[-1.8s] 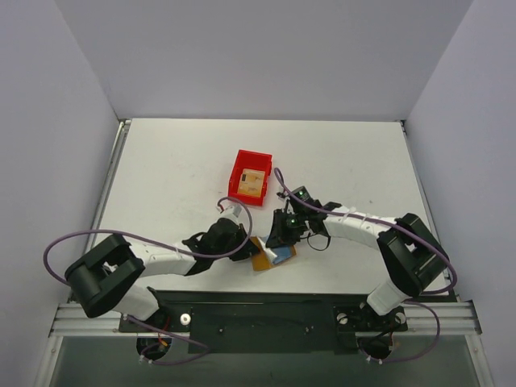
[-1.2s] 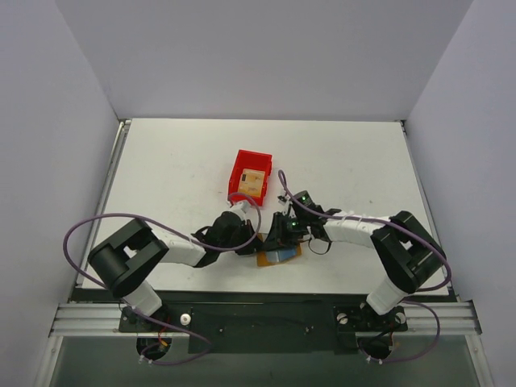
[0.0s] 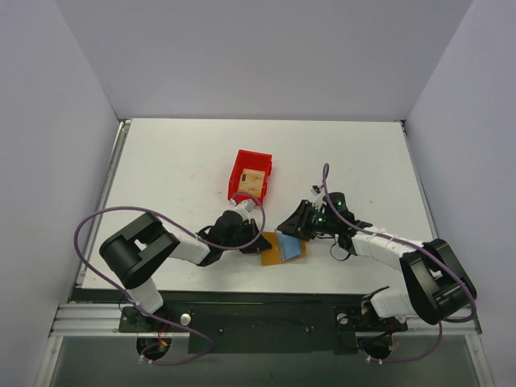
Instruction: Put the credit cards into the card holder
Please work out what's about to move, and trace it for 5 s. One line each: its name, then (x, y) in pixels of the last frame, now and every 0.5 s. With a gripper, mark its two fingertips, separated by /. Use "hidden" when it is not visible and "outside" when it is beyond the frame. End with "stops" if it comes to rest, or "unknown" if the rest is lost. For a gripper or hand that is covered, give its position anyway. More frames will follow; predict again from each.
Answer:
robot's left gripper: (270, 246)/(270, 246) (271, 246)/(271, 246) (269, 246)/(273, 245) (254, 234)/(262, 234) (282, 242)/(282, 242) (279, 246)/(279, 246) (281, 246)/(281, 246) (286, 247)/(286, 247) (286, 248)/(286, 248) (278, 243)/(278, 243) (286, 243)/(286, 243)
robot's right gripper: (278, 229)/(281, 231) (287, 239)/(287, 239) (280, 245)/(280, 245) (281, 246)/(281, 246) (279, 245)/(279, 245) (287, 239)/(287, 239) (299, 239)/(299, 239) (300, 244)/(300, 244) (290, 241)/(290, 241) stops

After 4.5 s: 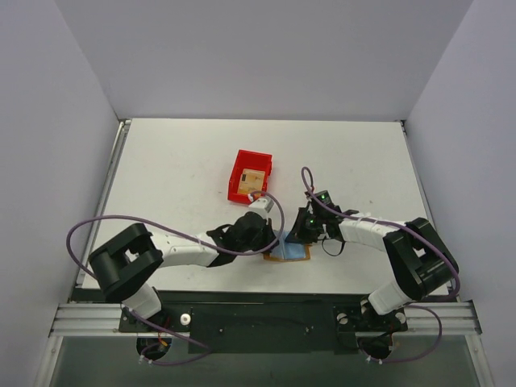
robot's left gripper: (278, 242)/(278, 242) (286, 244)/(286, 244) (289, 245)/(289, 245) (288, 245)/(288, 245) (278, 247)/(278, 247) (263, 247)/(263, 247) (275, 226)/(275, 226) (287, 244)/(287, 244) (266, 243)/(266, 243) stops
robot's right gripper: (286, 241)/(286, 241) (286, 241)/(286, 241) (291, 243)/(291, 243) (296, 244)/(296, 244) (296, 244)/(296, 244) (296, 244)/(296, 244) (296, 244)/(296, 244) (296, 244)/(296, 244) (296, 244)/(296, 244) (303, 245)/(303, 245) (305, 245)/(305, 245)

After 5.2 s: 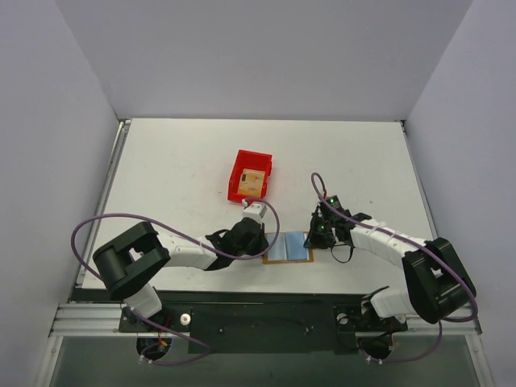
robot's left gripper: (267, 244)/(267, 244) (272, 237)/(272, 237) (288, 233)/(288, 233) (281, 249)/(281, 249) (275, 246)/(275, 246) (272, 247)/(272, 247) (271, 247)/(272, 247) (269, 244)/(272, 245) (268, 247)/(271, 248) (274, 246)/(276, 247) (274, 243)/(276, 244)
robot's right gripper: (305, 245)/(305, 245) (305, 240)/(305, 240) (302, 241)/(302, 241) (303, 244)/(303, 244) (303, 243)/(303, 243) (303, 243)/(303, 243) (305, 242)/(305, 242) (305, 243)/(306, 243) (308, 243)/(310, 244) (316, 240)/(317, 240) (311, 231)/(314, 232)

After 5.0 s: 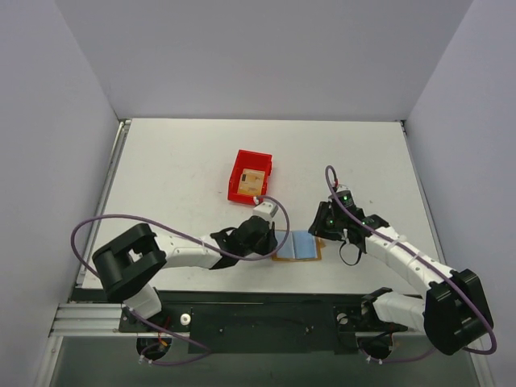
red plastic bin: (250, 177) (250, 177) (250, 177) (251, 177) (259, 183) (254, 192) (245, 194) stops
gold credit cards: (252, 182) (252, 182) (252, 182) (253, 181) (260, 187) (255, 196) (245, 198) stops
robot's left gripper: (275, 241)/(277, 242) (253, 202)/(256, 202) (221, 186)/(229, 184) (225, 177)/(235, 176) (238, 183)/(241, 183) (240, 198)/(243, 197) (222, 201)/(226, 200) (223, 200)/(231, 198) (218, 196)/(230, 192) (206, 201)/(218, 196) (207, 202)/(219, 197)
robot's right gripper: (310, 231)/(314, 232) (308, 225)/(311, 226) (296, 206)/(299, 207) (291, 201)/(295, 202) (285, 189)/(288, 189) (261, 187)/(265, 187) (245, 187)/(248, 187) (240, 190)/(244, 190) (240, 192)/(245, 192) (237, 196)/(245, 195) (237, 195)/(250, 192)

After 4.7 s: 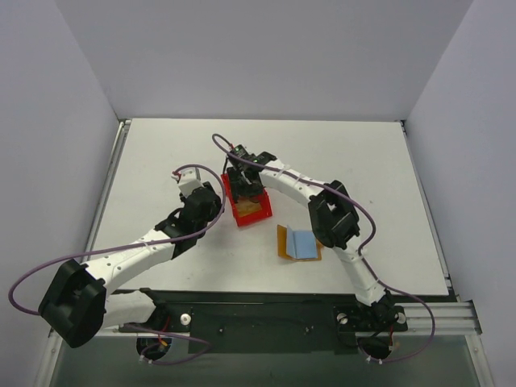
gold credit cards: (248, 202) (248, 201) (247, 201) (245, 202) (242, 203) (245, 204) (250, 204) (251, 204) (251, 204) (251, 205) (254, 210)
robot's left gripper: (206, 201)/(219, 197) (208, 202)/(220, 198) (211, 202)/(220, 199) (211, 203)/(220, 200) (211, 202)/(219, 200) (211, 204)/(219, 201) (212, 206)/(220, 204) (215, 207)/(223, 205) (220, 204)/(224, 203) stops
robot's right gripper: (237, 197)/(248, 195) (237, 194)/(249, 192) (238, 197)/(246, 195) (239, 196)/(239, 196) (236, 200)/(236, 200) (234, 196)/(238, 195) (236, 197)/(246, 192) (236, 197)/(246, 192) (237, 200)/(246, 196) (239, 199)/(243, 197) (240, 204)/(243, 203)

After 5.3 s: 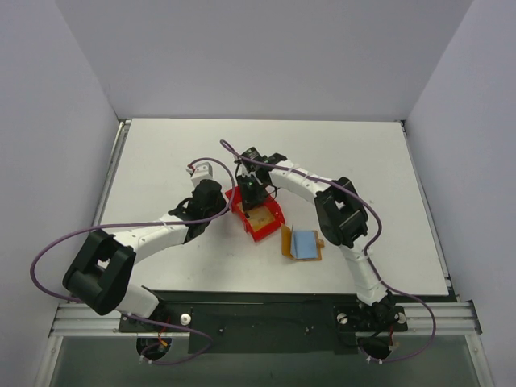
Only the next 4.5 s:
orange card holder with blue sleeves: (302, 243) (302, 243) (302, 243) (302, 243) (304, 245) (307, 250) stops
red plastic bin: (255, 210) (263, 212) (264, 212) (264, 212) (264, 212) (263, 211) (263, 203) (264, 184) (257, 177) (242, 183)
gold credit cards: (257, 215) (264, 216) (265, 216) (265, 215) (264, 215) (264, 215) (265, 207) (267, 188) (261, 181) (244, 187)
robot's left gripper: (221, 202)/(225, 200) (221, 203)/(225, 202) (226, 201)/(232, 199) (233, 213)/(244, 207) (248, 219)/(256, 214) (252, 213)/(253, 213) (246, 207)/(247, 206) (245, 189)/(245, 188) (241, 173)/(243, 172) (224, 190)/(226, 189)
robot's right gripper: (244, 209)/(247, 209) (247, 216)/(248, 215) (256, 205)/(262, 203) (267, 191)/(275, 191) (274, 194)/(283, 194) (279, 192)/(288, 191) (283, 186)/(292, 185) (288, 183)/(296, 183) (282, 182)/(291, 181) (259, 189)/(268, 186)

